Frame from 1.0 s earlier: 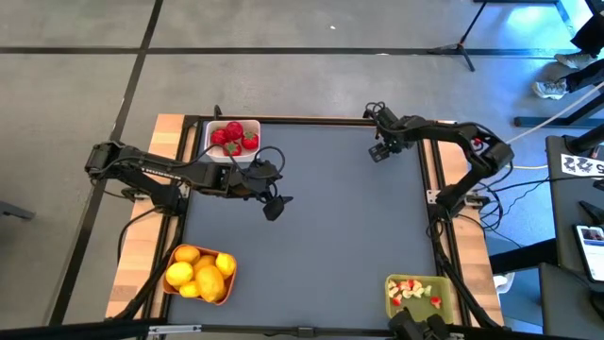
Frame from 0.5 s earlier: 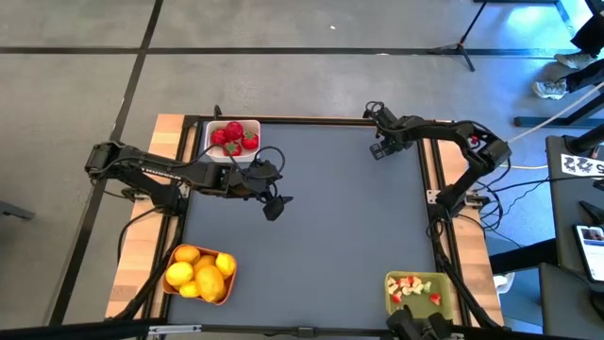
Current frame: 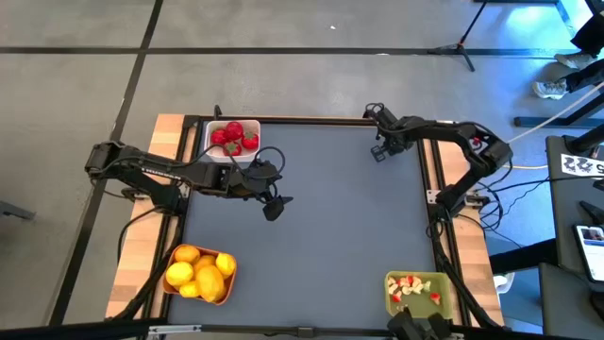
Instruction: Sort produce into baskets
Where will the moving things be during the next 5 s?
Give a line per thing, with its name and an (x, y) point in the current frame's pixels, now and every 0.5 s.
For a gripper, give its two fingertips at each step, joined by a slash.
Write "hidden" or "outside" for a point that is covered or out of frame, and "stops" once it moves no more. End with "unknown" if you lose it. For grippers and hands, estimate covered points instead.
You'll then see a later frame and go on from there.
robot's left gripper: (283, 179)/(292, 199) (283, 179)/(292, 199) (290, 187)/(296, 210) (294, 202)/(300, 226) (297, 205)/(302, 228) (294, 202)/(296, 212) (275, 192)/(275, 192) (252, 181)/(252, 182) (245, 181)/(246, 182) (237, 181)/(238, 182) (238, 182)/(238, 183)
robot's right gripper: (392, 148)/(392, 148) (386, 163)/(387, 162) (390, 210)/(391, 209) (404, 265)/(404, 264) (410, 295)/(411, 289) (385, 257)/(384, 249) (369, 201)/(369, 201) (384, 181)/(384, 180) stops

